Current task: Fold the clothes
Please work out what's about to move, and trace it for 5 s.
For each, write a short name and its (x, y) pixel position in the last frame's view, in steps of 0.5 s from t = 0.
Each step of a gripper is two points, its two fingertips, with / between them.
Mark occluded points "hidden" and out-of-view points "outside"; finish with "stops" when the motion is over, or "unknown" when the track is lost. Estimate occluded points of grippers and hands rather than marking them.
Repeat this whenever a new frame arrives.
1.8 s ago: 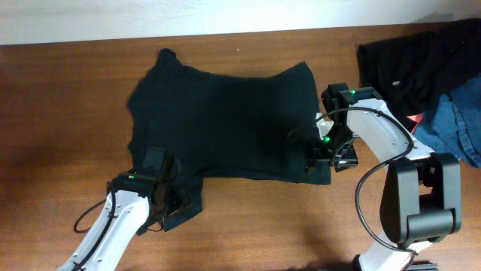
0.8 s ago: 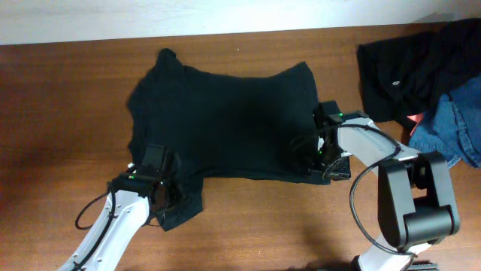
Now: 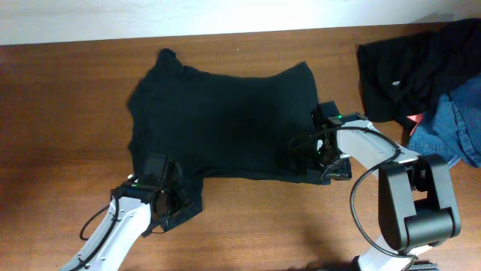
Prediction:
dark green T-shirt: (220, 129) (220, 129) (220, 130) (221, 130) (221, 130) (223, 130) (223, 128) (223, 125) (224, 122) (224, 120) (224, 118)
robot's left gripper: (152, 222)/(183, 201) (156, 227)/(180, 207) (160, 224)/(177, 210) (167, 218)/(172, 214) (170, 216)/(170, 216) (170, 190)/(170, 190) (155, 187)/(155, 187) (158, 182)/(158, 182) (160, 168)/(160, 168) (160, 161)/(160, 161) (157, 154)/(157, 154)
robot's right gripper: (305, 175)/(333, 178) (305, 174)/(333, 178) (305, 174)/(333, 178) (316, 175)/(324, 176) (320, 176)/(321, 176) (323, 172)/(323, 172) (322, 167)/(322, 167) (322, 160)/(322, 160) (326, 160)/(326, 160) (328, 150)/(328, 150) (326, 146)/(326, 146)

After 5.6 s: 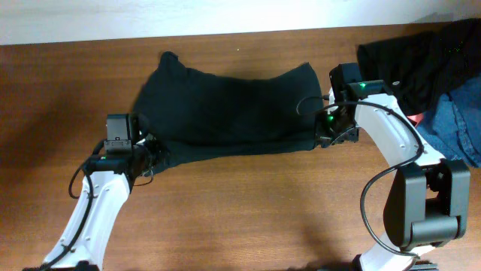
robot's left gripper: (159, 148)/(159, 148) (159, 142)/(159, 142) (159, 140)/(159, 140) (160, 138)/(160, 138) (158, 136)/(159, 135) (158, 134)/(159, 134) (150, 135)/(163, 126) (151, 121)/(166, 111) (167, 137)/(167, 137) (174, 151)/(174, 151) (175, 156)/(175, 156)
robot's right gripper: (324, 138)/(324, 138) (323, 137)/(323, 137) (322, 134)/(322, 134) (320, 135)/(320, 135) (319, 131)/(319, 131) (318, 129)/(318, 129) (317, 126)/(319, 126) (302, 116)/(334, 122) (322, 130)/(323, 131) (307, 135)/(307, 136) (300, 139)/(300, 139)

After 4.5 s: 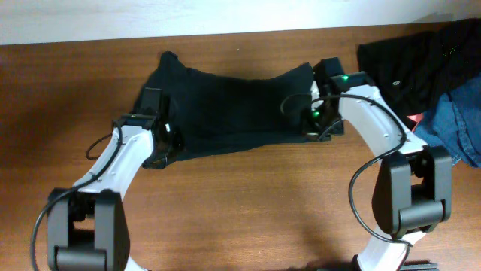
robot's right gripper: (309, 136)/(309, 136) (300, 137)/(300, 137) (301, 143)/(301, 143) (300, 145)/(300, 145) (300, 142)/(301, 142) (302, 144)/(302, 144) (302, 146)/(302, 146) (302, 139)/(302, 139) (300, 130)/(301, 130) (296, 118)/(303, 118) (315, 125)/(329, 126)

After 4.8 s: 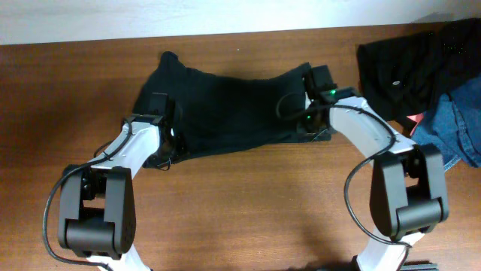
robot's right gripper: (305, 127)/(314, 127) (317, 124)/(331, 126) (316, 128)/(327, 129) (313, 128)/(327, 130) (313, 129)/(322, 131) (317, 129)/(317, 129) (304, 129)/(331, 134) (307, 128)/(328, 131) (309, 127)/(326, 129) (315, 130)/(318, 131) (317, 130)/(317, 130)

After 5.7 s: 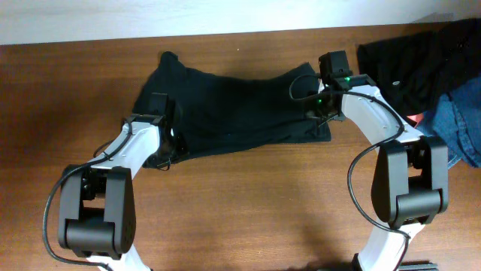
robot's right gripper: (315, 113)/(315, 113) (299, 124)/(323, 125) (296, 122)/(315, 121) (296, 126)/(312, 125) (297, 130)/(311, 129) (304, 130)/(304, 130) (304, 120)/(304, 120) (302, 105)/(302, 105) (290, 98)/(313, 97) (308, 114)/(308, 114) (302, 120)/(303, 120)

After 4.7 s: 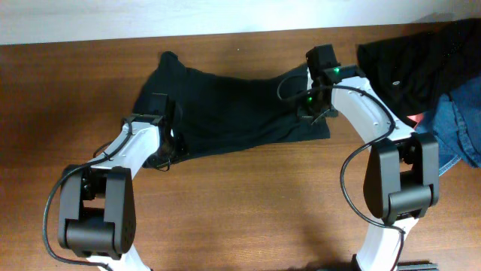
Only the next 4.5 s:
robot's left gripper: (176, 157)/(176, 157) (176, 157)/(176, 157) (176, 157)/(176, 157) (175, 157)/(175, 157) (175, 157)/(175, 157) (174, 157)/(174, 157) (174, 157)/(174, 157) (172, 143)/(172, 143) (164, 146)/(175, 144) (172, 139)/(181, 139)
robot's right gripper: (306, 114)/(306, 114) (301, 121)/(301, 121) (303, 119)/(303, 119) (302, 105)/(304, 105) (295, 106)/(316, 106) (303, 110)/(304, 110) (300, 130)/(300, 130) (300, 131)/(300, 131) (295, 130)/(301, 130) (295, 130)/(301, 130)

